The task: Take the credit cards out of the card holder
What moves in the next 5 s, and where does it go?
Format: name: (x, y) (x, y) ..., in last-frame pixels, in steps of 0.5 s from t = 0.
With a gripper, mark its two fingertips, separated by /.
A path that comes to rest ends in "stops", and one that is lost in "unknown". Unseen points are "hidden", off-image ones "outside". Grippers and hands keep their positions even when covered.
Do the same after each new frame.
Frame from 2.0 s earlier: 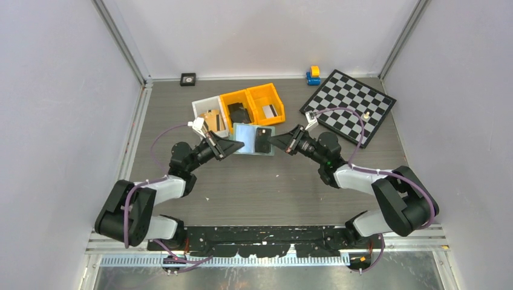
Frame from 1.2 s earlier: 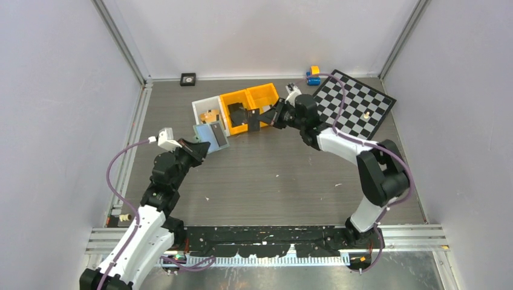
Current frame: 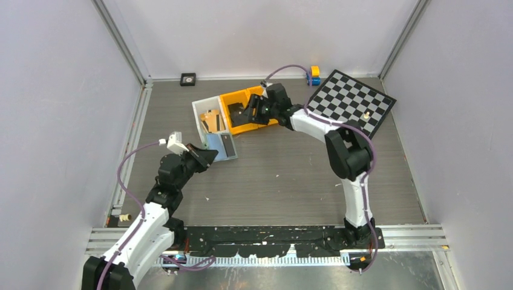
light blue card holder: (221, 147) (233, 143) (247, 133) (255, 132) (261, 134) (264, 137) (267, 141) (263, 141) (260, 140) (257, 137) (256, 135)
black credit card: (228, 145) (241, 141) (256, 133) (265, 132) (271, 134) (273, 137) (275, 140) (271, 139) (268, 138) (266, 135) (265, 133)
robot's left gripper: (215, 151)/(216, 151) (227, 145)/(227, 145) (240, 136)/(240, 136) (242, 136)/(243, 136) (250, 139)/(250, 139) (250, 138)/(250, 138) (227, 138)/(234, 134) (255, 146)/(258, 146) (261, 145)/(263, 144) (260, 143)/(262, 142) (258, 138)/(258, 138)
robot's right gripper: (239, 119)/(249, 121) (256, 148)/(268, 149) (259, 143)/(271, 148) (264, 139)/(276, 144) (274, 132)/(279, 135) (278, 132)/(278, 132) (281, 137)/(281, 137) (276, 140)/(276, 140) (273, 137)/(274, 137) (273, 135)/(273, 135) (271, 131)/(271, 131)

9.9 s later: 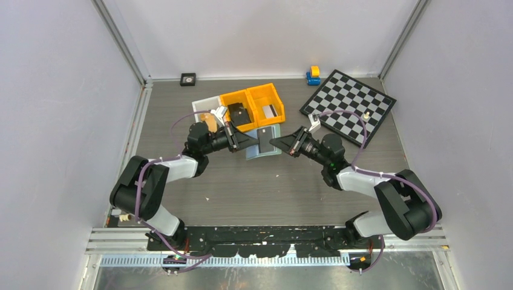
light blue card holder: (263, 142) (267, 137) (265, 137) (265, 138) (266, 138) (267, 138) (267, 137) (267, 139) (263, 146) (262, 152) (263, 155)
black credit card: (265, 139) (270, 135) (269, 135) (267, 135) (263, 137) (258, 139) (260, 137) (260, 141) (258, 149) (260, 156) (262, 160)
robot's left gripper: (258, 140)/(258, 140) (255, 140)/(255, 140) (259, 139)/(260, 138) (260, 140)/(260, 140) (259, 144)/(259, 144) (254, 143)/(254, 143) (255, 141)/(256, 140) (255, 143)/(257, 141) (253, 149)/(256, 147) (253, 159)/(257, 157) (256, 160)/(261, 158)
robot's right gripper: (271, 140)/(272, 140) (276, 136)/(276, 136) (274, 137)/(274, 137) (271, 137)/(271, 137) (271, 141)/(271, 141) (274, 138)/(274, 139) (274, 137)/(274, 138) (272, 138)/(272, 139) (270, 143)/(270, 144) (272, 152)/(272, 152) (271, 151)/(274, 155)

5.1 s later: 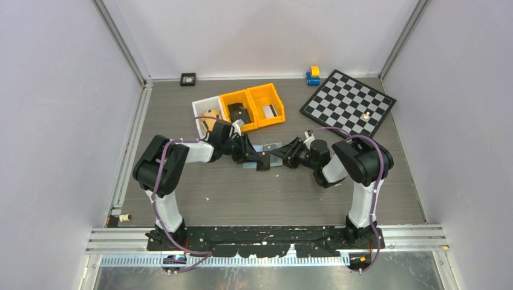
light blue card holder: (263, 155) (262, 155) (263, 152) (264, 149) (268, 148) (269, 149) (269, 149) (269, 149) (269, 148) (270, 147) (272, 145)
black credit card: (263, 161) (265, 160) (266, 157) (266, 152) (259, 150) (251, 138) (243, 119) stops
robot's left gripper: (257, 160)/(261, 158) (260, 160)/(263, 158) (258, 160)/(262, 157) (263, 154)/(264, 152) (256, 151)/(256, 151) (248, 140)/(248, 140) (243, 119)/(243, 119) (239, 112)/(240, 112) (236, 115)/(243, 112) (230, 135)/(247, 133) (216, 152)/(232, 146)
robot's right gripper: (271, 151)/(274, 155) (268, 153)/(269, 154) (269, 152)/(269, 153) (269, 146)/(269, 147) (274, 144)/(274, 146) (276, 146)/(276, 147) stops

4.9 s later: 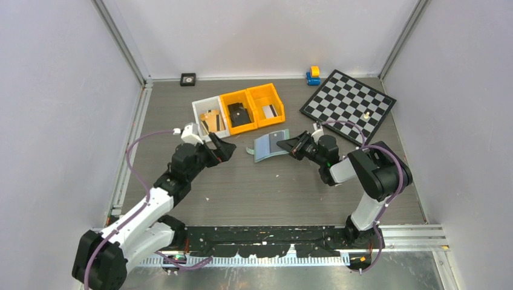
light blue card holder: (272, 146) (274, 143) (276, 139) (273, 139) (276, 142) (276, 138) (273, 138) (271, 138) (269, 137) (265, 138) (262, 139)
robot's left gripper: (217, 150)/(234, 145) (223, 143)/(237, 140) (236, 148)/(249, 145) (238, 148)/(251, 144) (238, 145)/(250, 143) (243, 146)/(254, 144) (252, 144)/(259, 143) (253, 142)/(260, 142) (258, 141)/(261, 141) (255, 140)/(255, 140) (253, 140)/(254, 140)

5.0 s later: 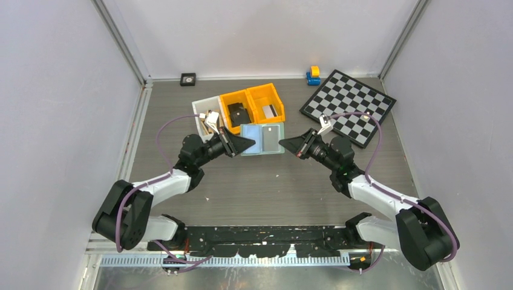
robot's right gripper: (280, 142)/(280, 142) (273, 142)/(273, 142) (273, 143)/(275, 144) (268, 146)/(270, 147) (269, 143)/(273, 144) (270, 146)/(272, 147) (268, 145)/(269, 145) (271, 146)/(272, 147) (266, 147)/(272, 149) (263, 151)/(268, 153) (267, 153)/(269, 154)

